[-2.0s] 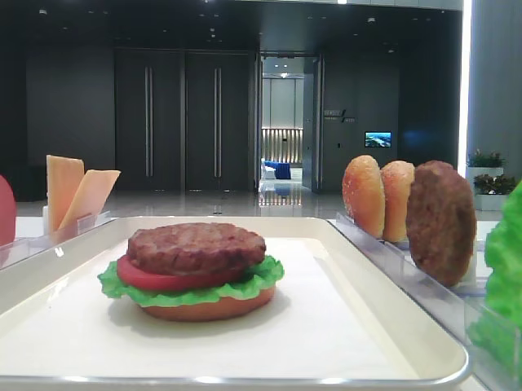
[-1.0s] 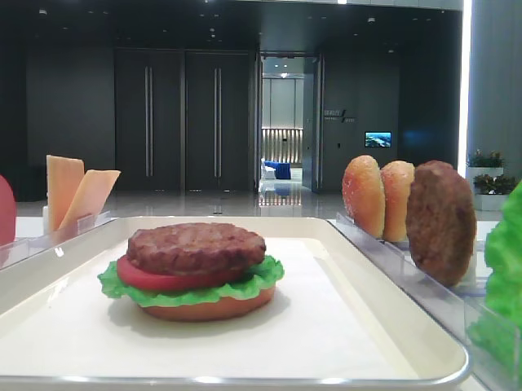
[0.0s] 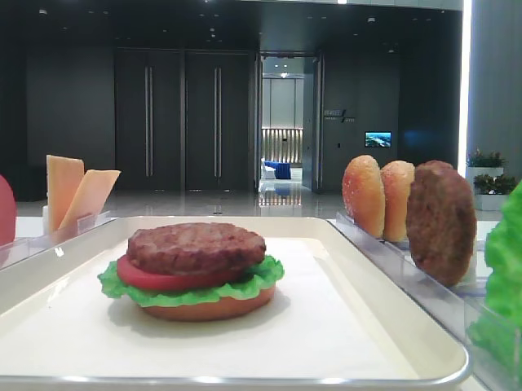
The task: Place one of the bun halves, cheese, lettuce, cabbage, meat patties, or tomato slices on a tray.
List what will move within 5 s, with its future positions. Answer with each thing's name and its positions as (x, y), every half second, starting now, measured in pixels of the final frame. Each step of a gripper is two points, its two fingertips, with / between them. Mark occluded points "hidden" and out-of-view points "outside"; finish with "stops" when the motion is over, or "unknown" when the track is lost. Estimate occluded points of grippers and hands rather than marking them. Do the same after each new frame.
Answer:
robot's left gripper: outside outside outside (35, 102)/(63, 101) (86, 119)/(116, 116) (89, 169)/(119, 167) (74, 178)/(103, 179) (81, 193)/(110, 193) (78, 193)/(113, 193) (78, 192)/(118, 192) (86, 193)/(126, 191)

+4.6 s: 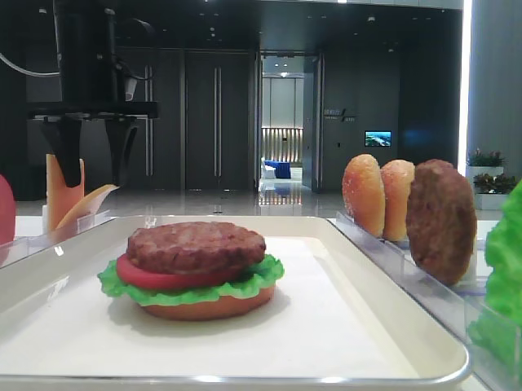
orange cheese slice: (84, 209) (85, 205) (85, 202) (109, 158) (137, 103) (152, 70) (99, 56) (142, 60) (189, 88) (208, 148) (216, 188)
robot's left gripper: (78, 192)/(118, 192) (86, 193)/(126, 191) (85, 196)/(99, 196) (108, 151)/(111, 151) (148, 90)/(150, 89) (141, 52)/(144, 51) (49, 24)/(53, 23) (167, 53)/(170, 51) (181, 103)/(184, 100) (219, 152)/(222, 150) (216, 179)/(219, 177)

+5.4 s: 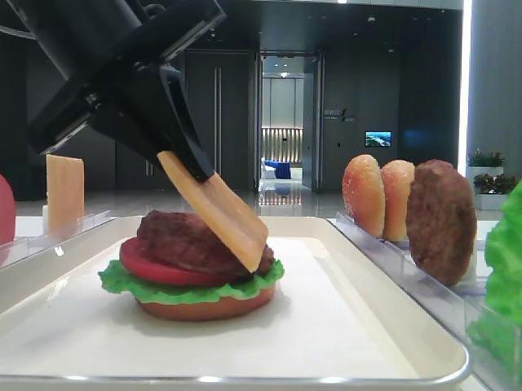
orange cheese slice: (216, 210) (206, 206) (186, 236) stops
robot's left gripper: (210, 197)/(213, 195) (199, 201)/(219, 188) (105, 198)/(140, 183) (48, 98)/(98, 80) (7, 30)/(71, 17) outside outside stops

